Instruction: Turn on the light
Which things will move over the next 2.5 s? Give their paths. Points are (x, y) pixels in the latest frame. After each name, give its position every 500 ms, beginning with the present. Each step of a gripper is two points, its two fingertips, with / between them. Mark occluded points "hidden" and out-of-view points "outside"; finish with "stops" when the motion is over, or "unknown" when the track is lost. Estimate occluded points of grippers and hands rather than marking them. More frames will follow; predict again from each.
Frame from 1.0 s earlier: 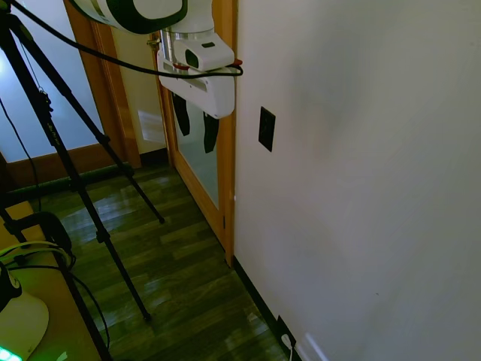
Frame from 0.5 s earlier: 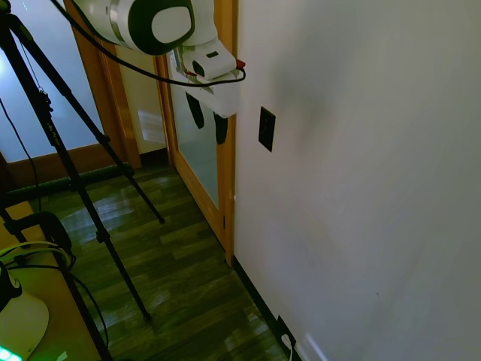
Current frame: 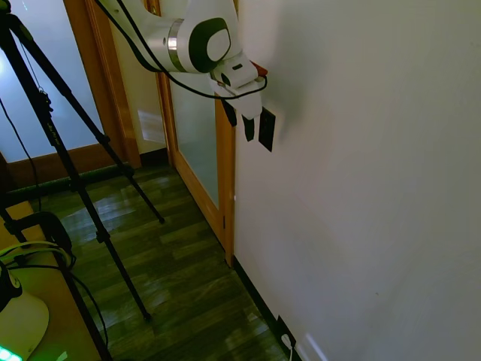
robot gripper: (234, 126)/(250, 141) (250, 129)/(265, 142) (256, 131)/(269, 142) (260, 133)/(267, 138) (263, 131)/(266, 134) (263, 131)/(265, 133)

